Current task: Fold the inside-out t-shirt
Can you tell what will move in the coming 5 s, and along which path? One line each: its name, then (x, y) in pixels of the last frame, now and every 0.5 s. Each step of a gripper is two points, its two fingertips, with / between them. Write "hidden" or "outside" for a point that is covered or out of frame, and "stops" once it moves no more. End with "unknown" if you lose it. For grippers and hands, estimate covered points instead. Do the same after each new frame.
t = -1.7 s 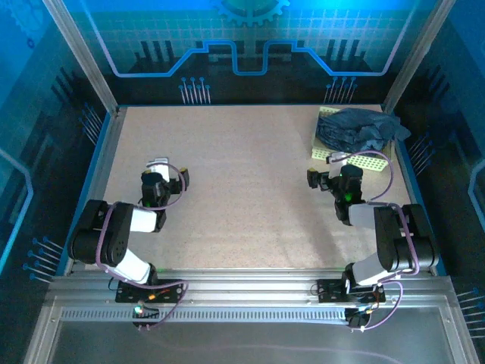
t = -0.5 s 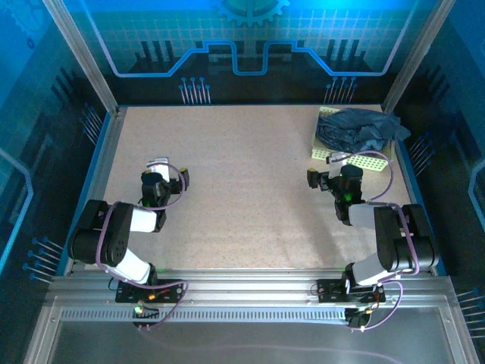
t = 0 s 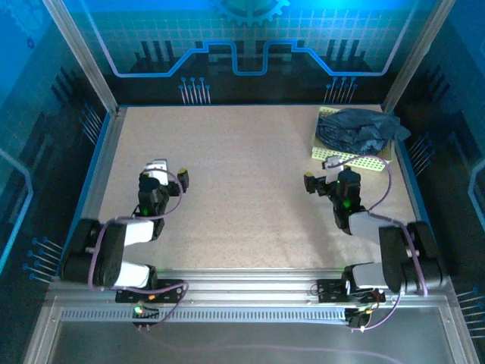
blue t-shirt: (358, 130) (358, 130) (358, 131) (358, 131) (361, 128) (367, 119) (352, 126) (302, 155) (253, 185) (231, 191) (228, 181)
robot's left gripper: (155, 169)/(181, 169) (133, 155)/(158, 142) (154, 176)/(175, 163) (162, 184)/(183, 171) (164, 181)/(185, 169) (165, 183)/(186, 171) (168, 184)/(188, 173) (168, 185)/(188, 175) (169, 185)/(189, 175) (191, 199)/(216, 193) (196, 198)/(212, 195)
robot's right gripper: (310, 173)/(335, 167) (340, 113)/(370, 118) (350, 132)/(375, 143) (350, 133)/(371, 143) (370, 133)/(373, 135) (377, 97)/(379, 98) (349, 66)/(351, 67) (316, 47)/(319, 46) (245, 145)/(251, 144) (268, 171)/(286, 171) (266, 173)/(271, 173)

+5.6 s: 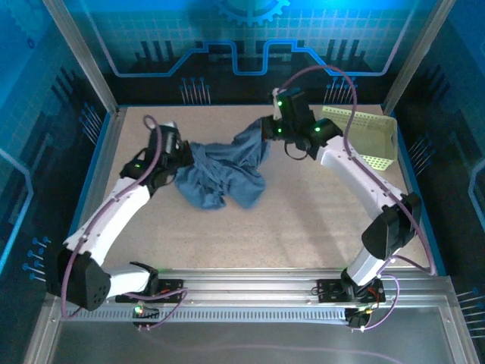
blue t-shirt: (224, 168) (218, 164) (218, 182) (219, 187) (222, 187) (228, 175) (234, 145) (227, 164) (233, 183) (231, 188) (233, 188)
robot's left gripper: (185, 151)/(185, 150) (172, 155)/(172, 155) (175, 203)/(189, 196) (185, 158)/(206, 152) (194, 159)/(208, 156) (191, 147)/(192, 147) (97, 109)/(97, 109) (132, 162)/(132, 162) (157, 231)/(169, 218) (173, 159)/(198, 147) (190, 160)/(213, 156)
robot's right gripper: (265, 125)/(266, 125) (283, 119)/(284, 119) (289, 173)/(290, 173) (298, 186)/(298, 186) (299, 186)/(300, 186) (305, 165)/(306, 165) (303, 82)/(303, 82) (306, 108)/(307, 108) (320, 150)/(321, 150) (325, 168)/(325, 168) (333, 195)/(334, 195)

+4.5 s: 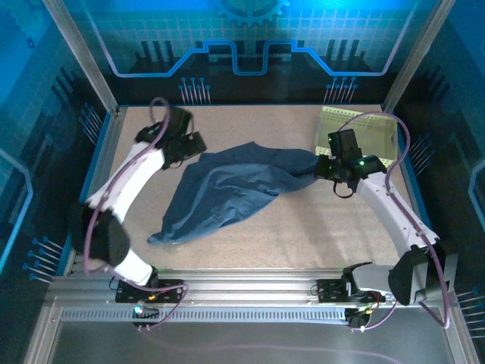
blue t-shirt: (231, 188) (233, 188) (236, 188) (234, 175) (229, 154) (224, 132) (208, 114) (185, 98) (189, 135) (205, 170) (220, 179)
robot's left gripper: (172, 160)/(197, 147) (190, 160)/(212, 156) (199, 163)/(213, 160) (207, 162)/(207, 162) (166, 113)/(167, 113) (85, 83)/(85, 82) (88, 69)/(88, 69) (57, 27)/(58, 27) (104, 76)/(104, 76) (233, 195)/(233, 195) (280, 223)/(284, 225)
robot's right gripper: (324, 168)/(325, 168) (333, 194)/(334, 195) (332, 197)/(333, 197) (332, 189)/(333, 190) (331, 137)/(332, 137) (333, 69)/(334, 69) (306, 60)/(307, 60) (265, 44)/(266, 44) (257, 61)/(258, 61) (272, 114)/(273, 114) (277, 106)/(288, 109)

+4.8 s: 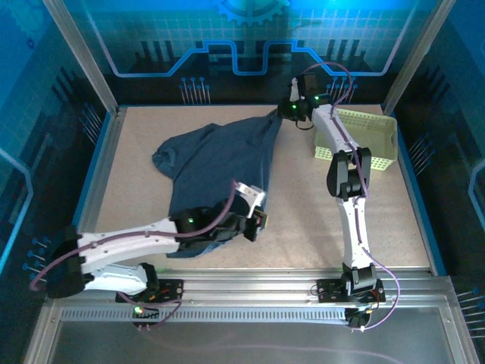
blue t-shirt: (218, 177) (222, 182) (226, 187) (228, 187) (229, 188) (231, 188) (242, 184) stops
robot's left gripper: (265, 216)/(265, 216) (265, 208)/(279, 214) (197, 193)/(212, 191) (206, 220)/(220, 216) (213, 207)/(231, 204) (186, 232)/(204, 227) (203, 218)/(220, 215) (202, 222)/(224, 224) (214, 223)/(236, 235) (224, 219)/(235, 226) (231, 219)/(232, 219)
robot's right gripper: (278, 113)/(281, 113) (289, 107)/(303, 110) (257, 184)/(271, 184) (260, 195)/(271, 196) (278, 192)/(290, 193) (263, 211)/(275, 210) (286, 203)/(297, 206) (286, 202)/(302, 203) (288, 219)/(304, 219) stops

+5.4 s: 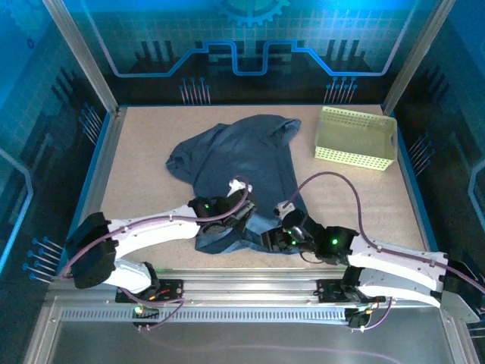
blue t-shirt: (244, 183) (246, 180) (246, 180) (245, 178) (244, 177) (243, 176) (243, 175) (243, 174) (243, 174) (243, 170) (242, 167)
robot's left gripper: (238, 210)/(239, 210) (245, 197)/(245, 197) (242, 189)/(242, 189) (238, 186)/(238, 187) (244, 188)/(244, 189) (245, 180)/(245, 180) (246, 181)/(246, 181) (269, 168)/(269, 168) (271, 164)/(271, 164) (268, 164)/(269, 164) (269, 160)/(270, 160)
robot's right gripper: (265, 234)/(279, 228) (239, 240)/(251, 231) (232, 232)/(244, 224) (243, 219)/(256, 213) (244, 198)/(259, 194) (250, 191)/(265, 188) (250, 188)/(264, 184) (235, 182)/(251, 178) (232, 186)/(249, 182) (235, 164)/(250, 164) (234, 169)/(250, 169)

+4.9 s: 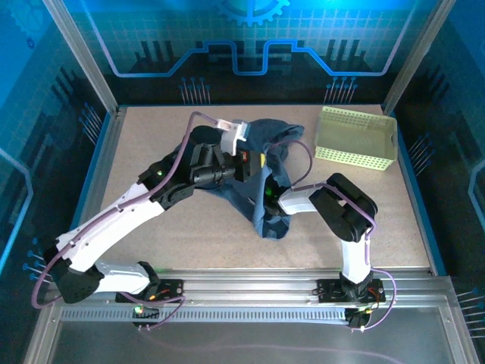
blue t-shirt: (242, 167) (241, 166) (242, 162) (243, 161) (242, 162) (241, 163) (240, 161) (238, 159) (241, 170) (245, 178) (249, 186)
robot's left gripper: (264, 158)/(264, 158) (289, 158)/(289, 158) (307, 155)/(307, 155) (266, 134)/(266, 134) (228, 128)/(228, 128) (239, 130)/(239, 130) (280, 134)/(280, 134) (251, 121)/(251, 121) (186, 117)/(186, 117) (200, 163)/(200, 163) (206, 191)/(215, 189)
robot's right gripper: (236, 172)/(251, 171) (220, 150)/(235, 151) (213, 150)/(227, 151) (222, 159)/(237, 164) (253, 178)/(269, 184) (236, 164)/(252, 167) (227, 157)/(247, 161) (238, 161)/(249, 164) (264, 183)/(264, 183) (253, 170)/(254, 170) (241, 166)/(242, 166)

